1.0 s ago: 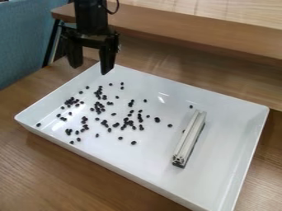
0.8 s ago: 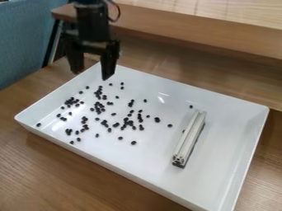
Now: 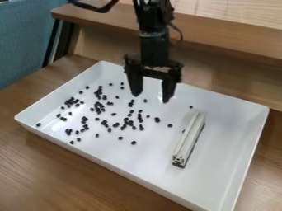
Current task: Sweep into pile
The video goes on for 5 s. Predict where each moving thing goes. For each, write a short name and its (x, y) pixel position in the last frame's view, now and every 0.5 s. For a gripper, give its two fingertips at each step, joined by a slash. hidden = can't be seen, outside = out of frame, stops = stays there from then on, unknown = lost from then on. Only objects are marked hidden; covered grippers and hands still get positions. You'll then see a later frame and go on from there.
aluminium bar sweeper: (189, 138) (189, 138) (189, 138) (189, 138) (189, 138) (188, 139) (163, 142) (139, 135) (128, 121) (121, 109) (111, 104)
small black beans: (104, 115) (104, 115) (104, 115) (104, 115) (104, 115) (104, 115) (104, 114) (102, 113) (98, 110) (95, 108) (91, 106)
black robot gripper: (137, 96)/(165, 103) (155, 110)/(186, 116) (174, 125)/(206, 134) (174, 135)/(205, 145) (174, 146)/(197, 155) (175, 147)/(194, 155) (149, 148)/(166, 157) (126, 141)/(141, 150) (115, 125)/(127, 135) (109, 112)/(120, 121) (99, 108)/(112, 115)

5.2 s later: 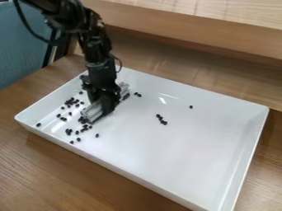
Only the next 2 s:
aluminium bar sweeper: (106, 103) (101, 102) (91, 103) (84, 104) (84, 104)
small black beans: (89, 106) (87, 107) (82, 108) (79, 110) (78, 110)
black robot gripper: (95, 107)/(108, 114) (90, 107)/(105, 114) (78, 109)/(94, 115) (67, 112)/(90, 118) (65, 106)/(92, 111)

